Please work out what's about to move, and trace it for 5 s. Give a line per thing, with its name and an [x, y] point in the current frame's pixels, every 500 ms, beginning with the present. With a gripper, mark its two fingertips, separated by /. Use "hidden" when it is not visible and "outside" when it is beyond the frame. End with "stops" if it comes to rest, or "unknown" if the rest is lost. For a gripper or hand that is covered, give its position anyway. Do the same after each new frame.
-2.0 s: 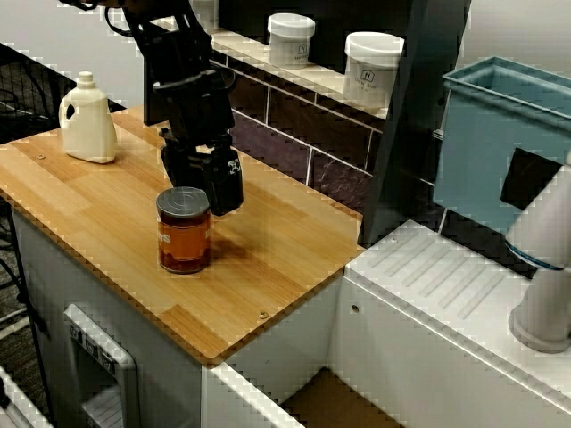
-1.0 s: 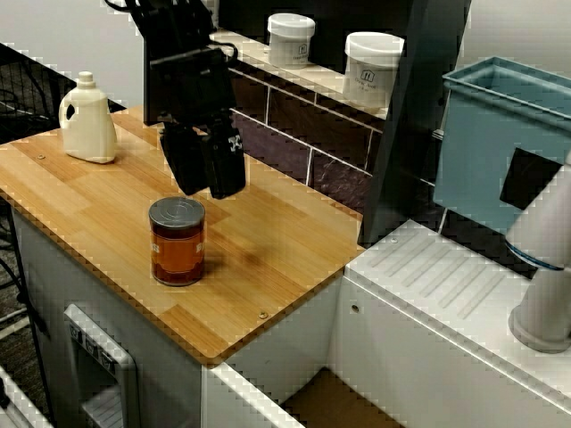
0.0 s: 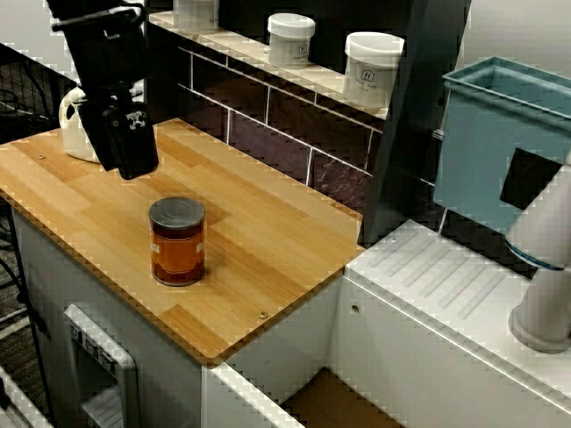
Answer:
orange can of beans: [178, 242] [179, 241] [184, 240] [202, 236] [214, 228] [224, 219] [233, 210] [236, 207] stops
black robot gripper: [114, 166]/[140, 174] [113, 201]/[138, 215] [132, 238]/[159, 256] [160, 243]/[190, 261] [176, 231]/[207, 245] [186, 220]/[219, 231] [197, 209]/[230, 216] [234, 217]/[269, 226] [289, 237]/[327, 251] [303, 243]/[341, 258] [302, 240]/[339, 253]

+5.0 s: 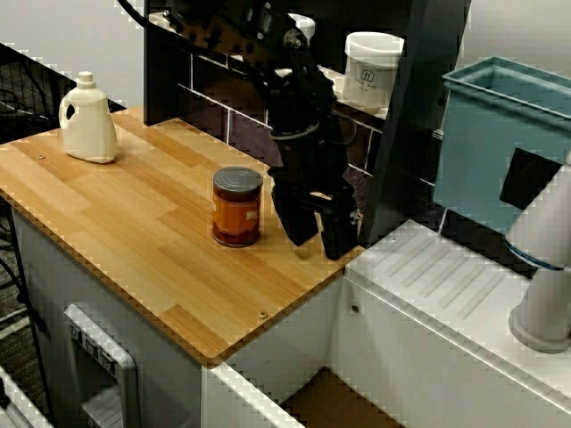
orange can of beans: [236, 207] [194, 196] [152, 189] [120, 184] [92, 181] [80, 180] stops
black robot gripper: [302, 240]/[339, 253] [249, 215]/[285, 226] [201, 191]/[232, 200] [166, 179]/[196, 188] [136, 170]/[165, 177] [125, 158]/[154, 164] [137, 134]/[168, 135] [104, 108]/[131, 106] [63, 103]/[83, 103] [52, 110]/[66, 111] [56, 114]/[66, 116]

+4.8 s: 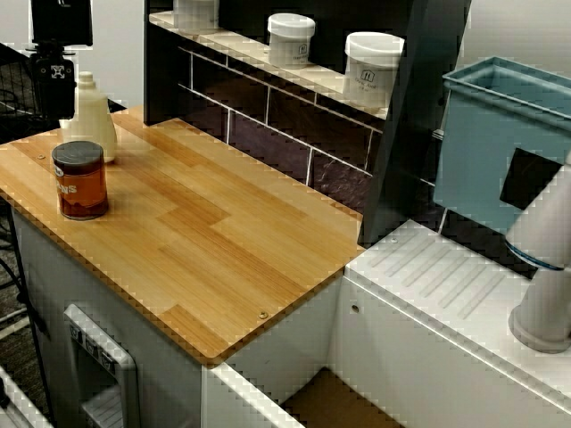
cream plastic jug: [87, 121] [87, 121] [87, 121] [87, 121] [87, 121] [87, 121] [87, 121] [87, 122] [87, 124] [92, 125] [122, 123]
black robot gripper: [49, 114]/[60, 118] [68, 113]/[75, 112] [93, 93]/[87, 105] [99, 74]/[87, 87] [104, 60]/[90, 73] [103, 60]/[90, 72] [99, 77]/[87, 90] [95, 94]/[85, 107] [92, 100]/[85, 113] [95, 104]/[91, 117] [125, 102]/[121, 116]

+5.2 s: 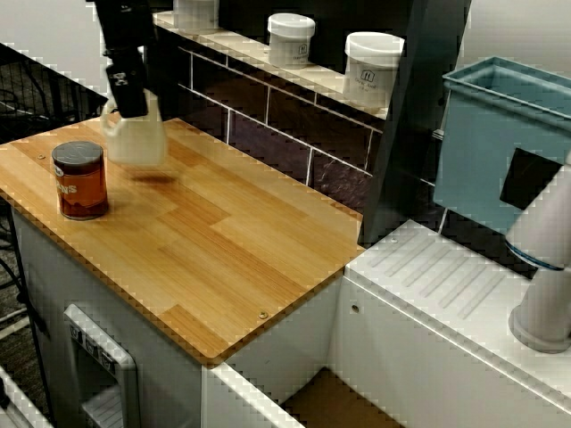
cream plastic jug: [134, 122] [160, 132] [186, 142] [210, 156] [224, 189] [235, 209] [240, 217] [242, 223] stops
black robot gripper: [137, 102]/[133, 116] [163, 110]/[159, 125] [189, 118]/[185, 133] [213, 131]/[209, 147] [228, 164]/[225, 181] [239, 185]/[236, 203] [244, 192]/[241, 213] [244, 190]/[239, 218] [230, 178]/[225, 205] [214, 163]/[209, 186] [177, 150]/[174, 170]

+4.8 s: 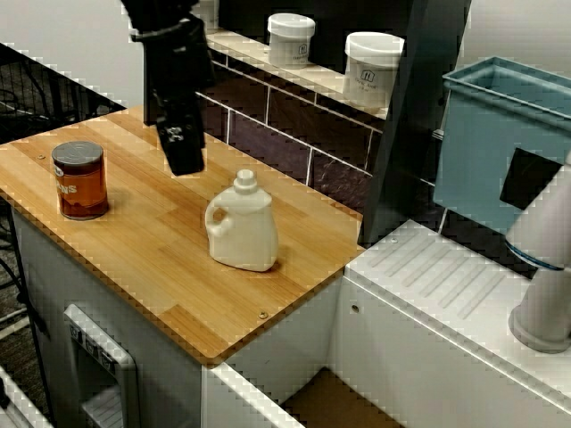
orange can of beans: [80, 180] [80, 180] [80, 180] [80, 180] [80, 180] [80, 180] [80, 180] [83, 180] [90, 177] [106, 171] [136, 169]
black robot gripper: [192, 152]/[187, 172] [154, 147]/[154, 166] [117, 142]/[123, 161] [81, 137]/[97, 156] [57, 130]/[81, 148] [38, 132]/[66, 149] [20, 138]/[49, 158] [27, 152]/[55, 173] [42, 161]/[70, 181] [69, 161]/[99, 178] [100, 157]/[131, 173]

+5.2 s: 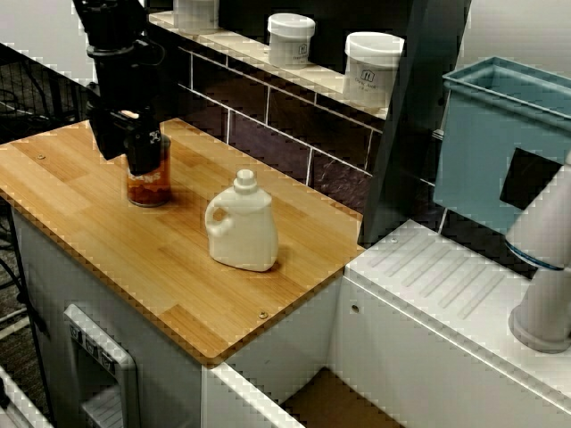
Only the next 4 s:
orange can of beans: [148, 169] [173, 166] [175, 164] [177, 162] [178, 161] [178, 161] [178, 161] [178, 161] [182, 164]
black robot gripper: [112, 155]/[144, 171] [137, 152]/[169, 167] [131, 135]/[164, 149] [125, 117]/[158, 131] [122, 106]/[155, 120] [124, 105]/[154, 120] [120, 112]/[147, 127] [123, 125]/[149, 140] [129, 139]/[155, 152]

